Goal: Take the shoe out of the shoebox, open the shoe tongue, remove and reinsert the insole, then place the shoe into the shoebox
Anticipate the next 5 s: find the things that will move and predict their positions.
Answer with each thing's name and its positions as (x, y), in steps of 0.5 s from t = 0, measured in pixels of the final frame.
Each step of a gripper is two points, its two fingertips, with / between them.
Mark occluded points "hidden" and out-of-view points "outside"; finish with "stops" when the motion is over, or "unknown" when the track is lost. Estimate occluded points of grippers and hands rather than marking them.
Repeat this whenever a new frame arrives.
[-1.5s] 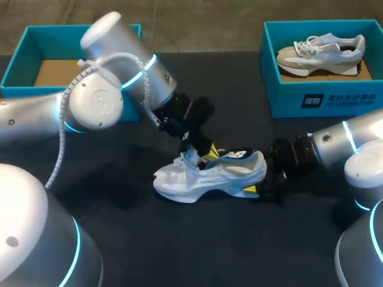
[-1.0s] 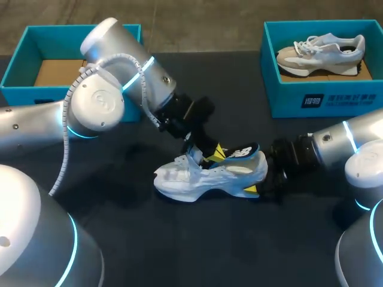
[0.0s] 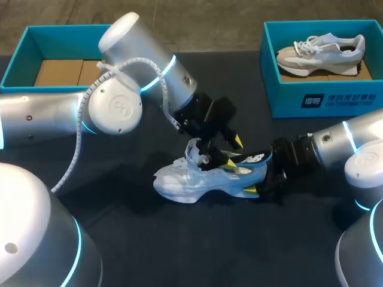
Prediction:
black and blue insole: (223, 167) (223, 167) (224, 167) (224, 166) (226, 165) (231, 159) (242, 146) (249, 135) (256, 125) (260, 117) (261, 110)
robot's left gripper: (238, 151)/(234, 166) (237, 143)/(234, 174) (236, 143)/(236, 173) (238, 148)/(238, 170) (240, 159)/(240, 165) (246, 156)/(246, 157) (259, 138)/(259, 139) (270, 129)/(270, 131) (271, 116)/(270, 118) (267, 111)/(266, 113) (267, 99)/(266, 100)

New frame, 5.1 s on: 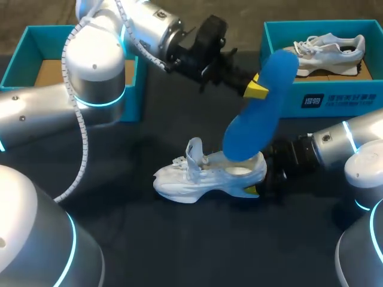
black and blue insole: (262, 108) (262, 109) (261, 110) (261, 113) (265, 118) (248, 113) (240, 111) stops
robot's left gripper: (267, 94)/(267, 96) (271, 84)/(270, 85) (267, 81)/(267, 81) (263, 83)/(263, 83) (270, 86)/(270, 86) (248, 77)/(247, 77) (237, 80)/(237, 80) stops
robot's right gripper: (244, 190)/(241, 168) (244, 190)/(241, 168) (244, 190)/(241, 168) (244, 190)/(241, 168) (244, 190)/(241, 168) (244, 190)/(241, 168) (244, 190)/(241, 168) (244, 190)/(241, 168) (244, 190)/(241, 168) (245, 192)/(241, 166) (251, 185)/(250, 158)

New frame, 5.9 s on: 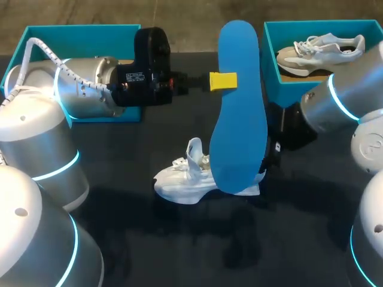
white sneaker: (210, 177) (210, 177) (210, 177) (210, 177) (210, 177) (210, 177) (210, 177) (210, 177) (209, 166) (211, 157) (213, 155)
robot's right gripper: (248, 169)/(252, 143) (245, 165)/(249, 139) (246, 165)/(248, 139) (246, 165)/(248, 138) (247, 165)/(249, 138) (236, 158)/(236, 132) (228, 167)/(227, 143) (227, 168)/(227, 158) (228, 161)/(229, 160) (231, 160)/(232, 159) (233, 159)/(234, 158)

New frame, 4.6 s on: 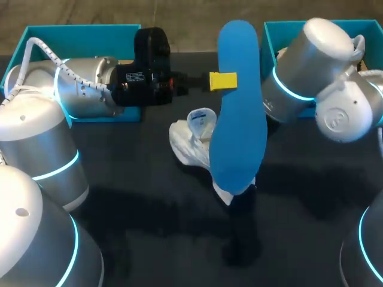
robot's right gripper: (231, 159)/(232, 159) (234, 158)/(235, 158) (235, 159)/(236, 159) (229, 167)/(230, 167) (217, 155)/(237, 158) (225, 145)/(241, 149) (239, 127)/(249, 139) (256, 113)/(261, 128) (253, 108)/(256, 124) (252, 100)/(256, 121) (254, 92)/(259, 115)

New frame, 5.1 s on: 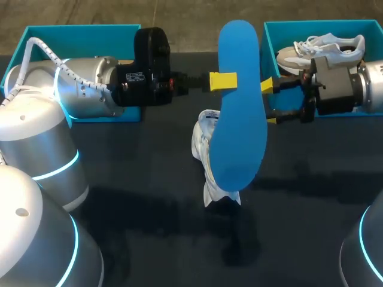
black and blue insole: (239, 111) (224, 98) (215, 79) (215, 82) (209, 90) (206, 96) (209, 103) (211, 111) (226, 116) (230, 110) (232, 114)
robot's left gripper: (237, 80)/(236, 80) (225, 86)/(224, 87) (213, 74)/(213, 76) (212, 76)/(212, 78) (204, 89)/(204, 91) (204, 98)/(204, 100) (205, 108)/(205, 109) (209, 121)/(209, 121) (225, 125)/(225, 125) (230, 124)/(230, 125) (227, 114)/(214, 130)
robot's right gripper: (255, 93)/(259, 115) (255, 93)/(259, 116) (255, 93)/(259, 116) (255, 93)/(259, 116) (255, 93)/(259, 116) (255, 93)/(259, 116) (255, 93)/(259, 116) (245, 91)/(248, 113) (231, 98)/(232, 108) (232, 102)/(232, 103) (234, 105)/(234, 106)

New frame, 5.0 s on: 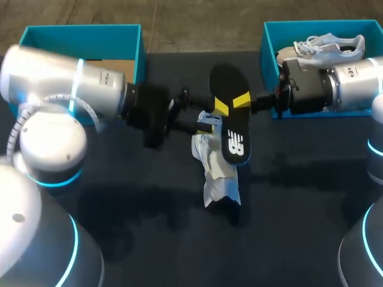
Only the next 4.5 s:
black and blue insole: (232, 114) (227, 118) (222, 123) (218, 125) (216, 124) (216, 124) (217, 124) (221, 123) (230, 121) (238, 118)
robot's left gripper: (227, 114)/(214, 130) (221, 97)/(198, 121) (221, 83)/(191, 106) (230, 77)/(194, 93) (234, 74)/(196, 82) (240, 75)/(200, 79) (246, 71)/(207, 76) (238, 72)/(200, 83) (228, 77)/(195, 94) (223, 87)/(199, 108)
robot's right gripper: (234, 105)/(234, 106) (228, 110)/(228, 111) (224, 115)/(224, 116) (219, 116)/(220, 117) (217, 115)/(218, 116) (217, 115)/(217, 116) (218, 116)/(218, 117) (222, 116)/(222, 117) (229, 111)/(230, 112) (243, 108)/(243, 109)

